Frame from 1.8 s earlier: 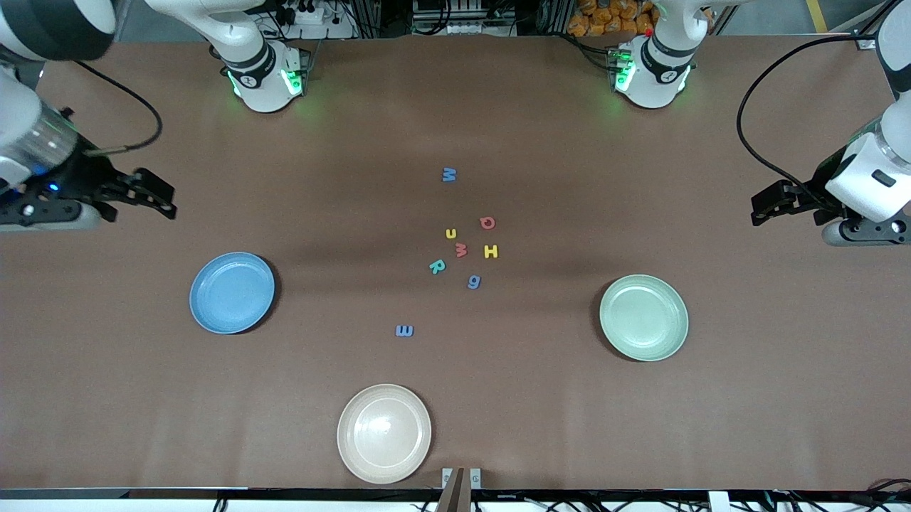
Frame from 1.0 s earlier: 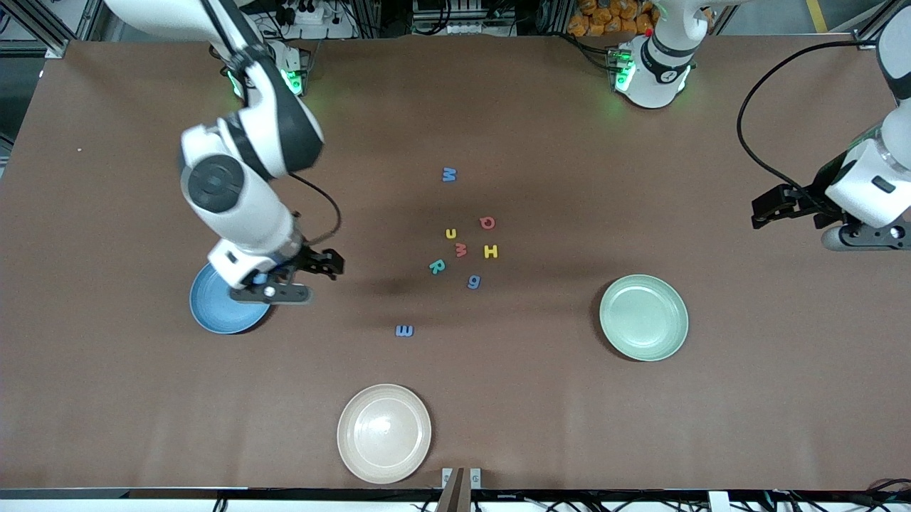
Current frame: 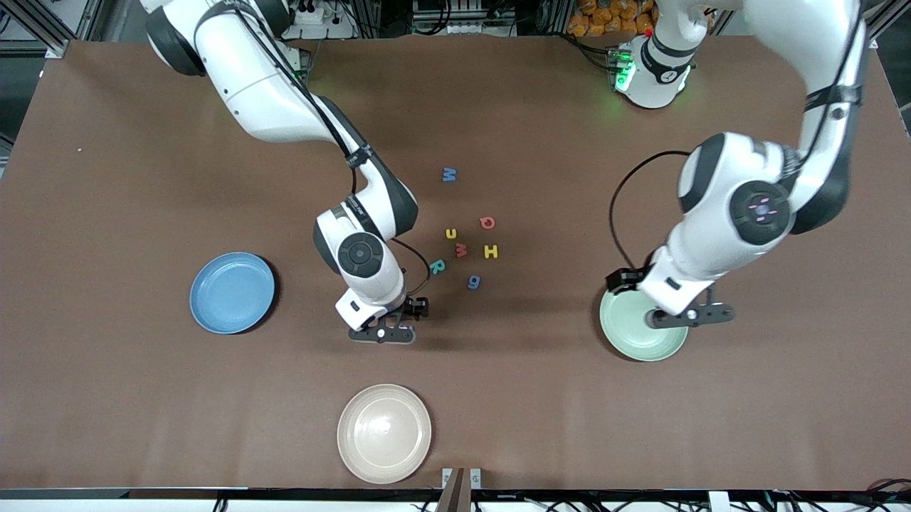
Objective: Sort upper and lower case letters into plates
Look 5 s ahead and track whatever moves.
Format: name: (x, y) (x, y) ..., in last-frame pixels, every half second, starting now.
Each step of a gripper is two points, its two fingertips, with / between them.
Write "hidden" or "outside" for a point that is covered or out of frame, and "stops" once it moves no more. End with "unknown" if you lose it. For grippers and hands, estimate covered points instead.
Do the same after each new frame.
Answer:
blue lowercase m: hidden hidden hidden (373, 347) hidden hidden hidden hidden (253, 304) stops
yellow uppercase H: (491, 252) (491, 252) (491, 252) hidden hidden hidden hidden hidden hidden hidden (658, 303)
robot's left gripper: (618, 291)/(664, 287) (553, 289)/(597, 285) (497, 282)/(537, 278) (467, 276)/(506, 275) (469, 257)/(505, 258) (473, 254)/(508, 254) (478, 254)/(506, 254) (484, 256)/(498, 255) (496, 260)/(509, 259) (572, 272)/(587, 273) (667, 297)/(681, 299)
robot's right gripper: (383, 315)/(415, 316) (389, 325)/(419, 327) (390, 328)/(416, 330) (385, 337)/(401, 338) (280, 325)/(298, 327) (228, 296)/(245, 295) (229, 296)/(246, 295) (220, 296)/(259, 294) (281, 277)/(321, 280) (362, 263)/(401, 270) (432, 262)/(463, 269)

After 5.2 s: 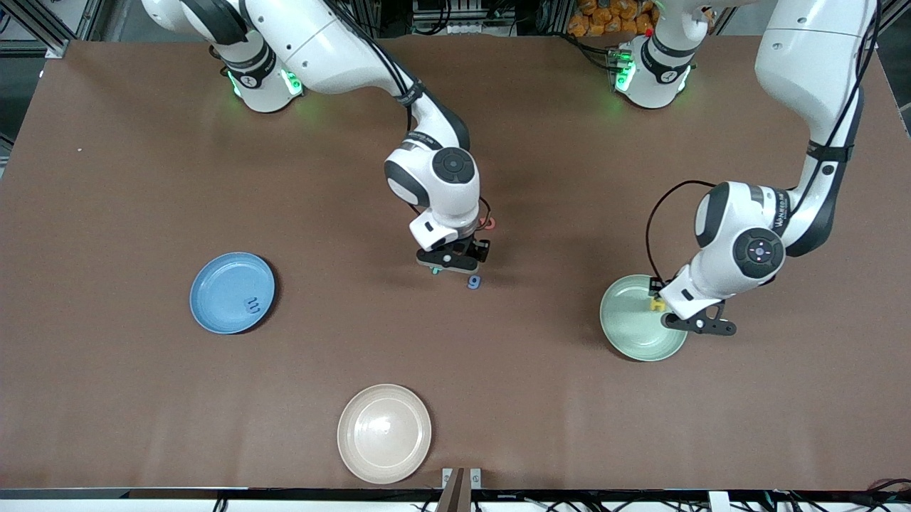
yellow uppercase H: (658, 303) hidden hidden (639, 310) stops
robot's left gripper: (656, 297)/(679, 300) (592, 289)/(631, 285) (575, 285)/(613, 278) (553, 279)/(592, 272) (491, 241)/(529, 233) (479, 237)/(511, 221) (482, 242)/(509, 222) (472, 237)/(499, 218) (477, 235)/(494, 222) (478, 231)/(490, 223) (486, 237)/(497, 229)
robot's right gripper: (442, 259)/(470, 264) (449, 251)/(474, 255) (459, 250)/(469, 252) (440, 264)/(451, 266) (306, 274)/(318, 275) (234, 276)/(246, 277) (213, 285)/(230, 287) (229, 285)/(269, 286) (288, 274)/(323, 277) (369, 257)/(387, 260) (400, 249)/(417, 253)

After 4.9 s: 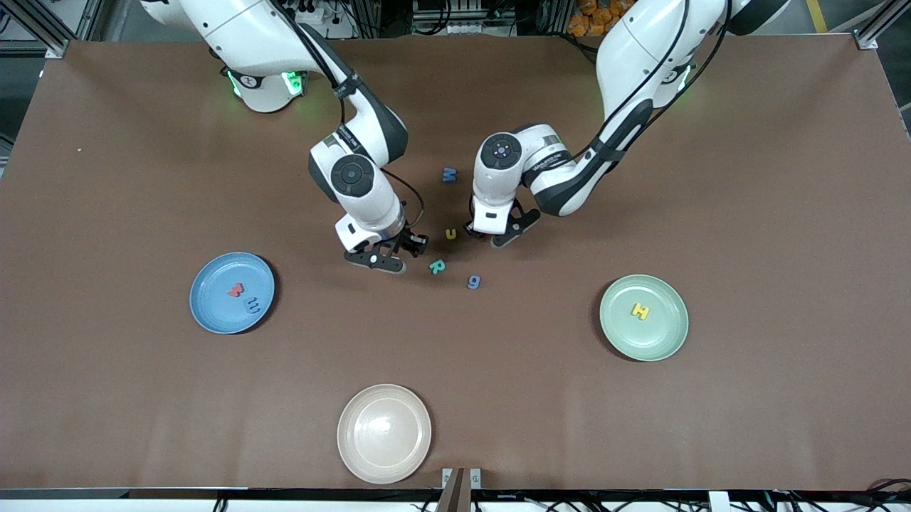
robot's left gripper: (481, 233)/(491, 226) (531, 259)/(544, 254) (606, 294)/(620, 292) (607, 293)/(639, 291) (557, 285)/(594, 274) (536, 283)/(571, 267) (522, 280)/(556, 262) (508, 272)/(540, 253) (468, 254)/(500, 235) (445, 242)/(476, 222) (422, 208)/(453, 192)
robot's right gripper: (396, 250)/(414, 254) (415, 243)/(433, 248) (436, 240)/(456, 245) (438, 239)/(458, 241) (448, 234)/(460, 235) (445, 235)/(458, 236) (425, 247)/(435, 249) (305, 270)/(317, 270) (230, 278)/(242, 279) (228, 279)/(258, 281) (274, 283)/(312, 294)

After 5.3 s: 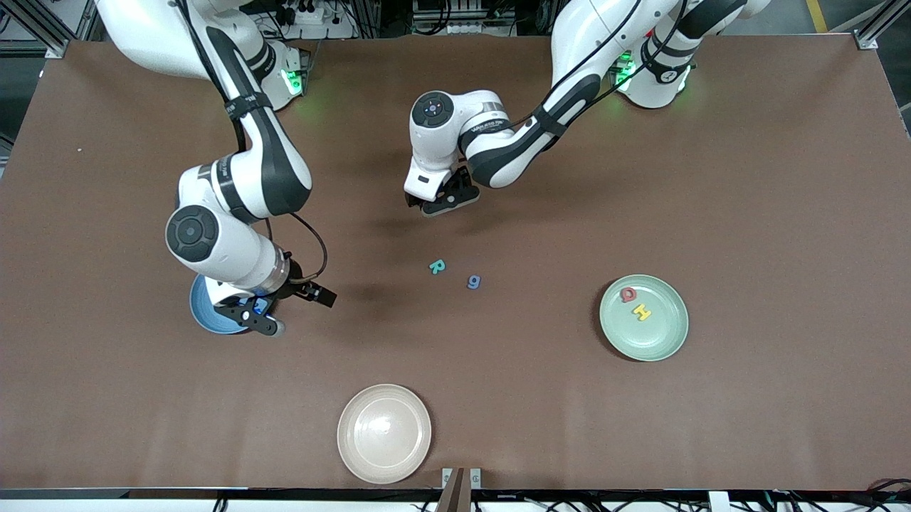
robot's left gripper: (421, 207)/(455, 195) (425, 192)/(458, 183) (415, 159)/(449, 155) (429, 179)/(462, 177) (433, 173)/(463, 171) (436, 173)/(457, 172) (438, 175)/(451, 174) (444, 191)/(457, 190) (479, 247)/(493, 246) (567, 292)/(582, 291) (637, 301)/(652, 301)
robot's right gripper: (292, 285)/(328, 301) (309, 285)/(343, 304) (310, 286)/(344, 306) (310, 286)/(344, 306) (310, 287)/(344, 306) (310, 287)/(344, 306) (310, 287)/(344, 306) (311, 286)/(345, 306) (353, 286)/(386, 305) (423, 286)/(455, 301) (451, 283)/(482, 291)

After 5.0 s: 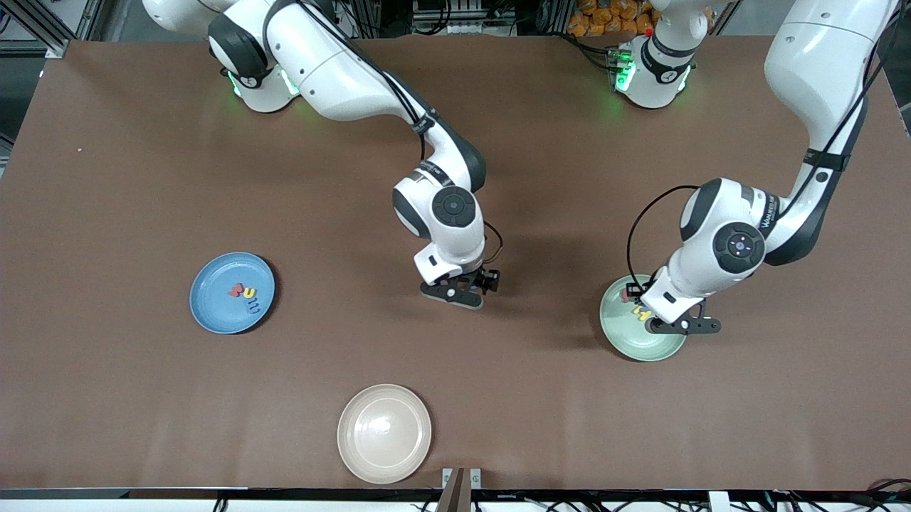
robot's left gripper: (636, 301)/(652, 301) (635, 313)/(658, 313) (622, 312)/(663, 313) (599, 310)/(640, 308) (525, 298)/(566, 305) (452, 274)/(488, 295) (415, 255)/(444, 278) (424, 258)/(450, 281) (427, 266)/(444, 281) (430, 271)/(440, 279) (431, 274)/(442, 281)
robot's right gripper: (451, 283)/(482, 291) (462, 278)/(488, 284) (468, 283)/(478, 285) (437, 300)/(448, 303) (299, 288)/(310, 288) (227, 281)/(239, 280) (192, 282)/(222, 281) (137, 257)/(188, 252) (85, 218)/(142, 218) (54, 201)/(109, 204) (45, 189)/(103, 190)

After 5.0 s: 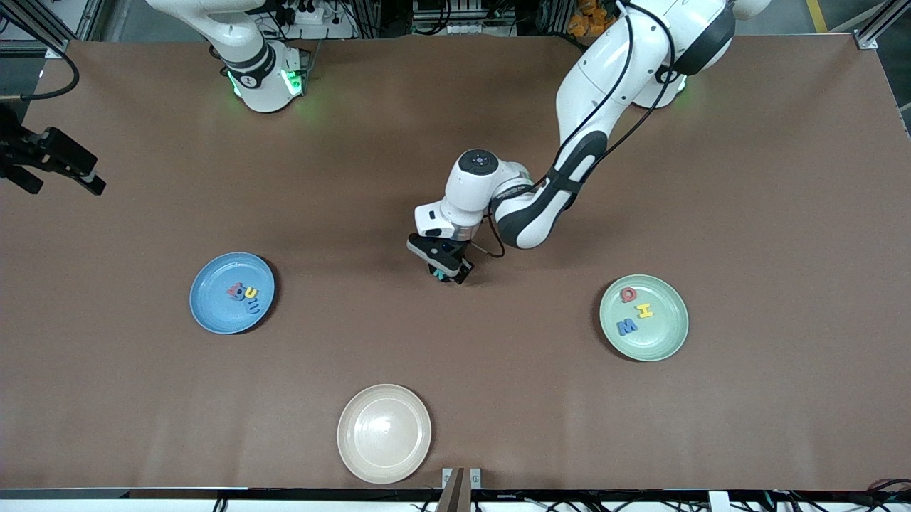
teal uppercase R: (440, 273) (459, 288) (478, 303) hidden hidden hidden (663, 317) stops
robot's left gripper: (431, 273)/(442, 281) (437, 283)/(449, 290) (472, 306)/(486, 312) (531, 317)/(546, 322) (632, 329)/(647, 337) (659, 312)/(673, 318) (663, 320)/(682, 328) (675, 326)/(717, 341) (714, 311)/(763, 317) (767, 262)/(821, 257) (796, 231)/(854, 224)
robot's right gripper: (45, 189)/(103, 191) (58, 179)/(118, 180) (71, 194)/(129, 193) (78, 204)/(135, 202) (82, 206)/(139, 204) (89, 210)/(145, 207) (101, 214)/(155, 210) stops

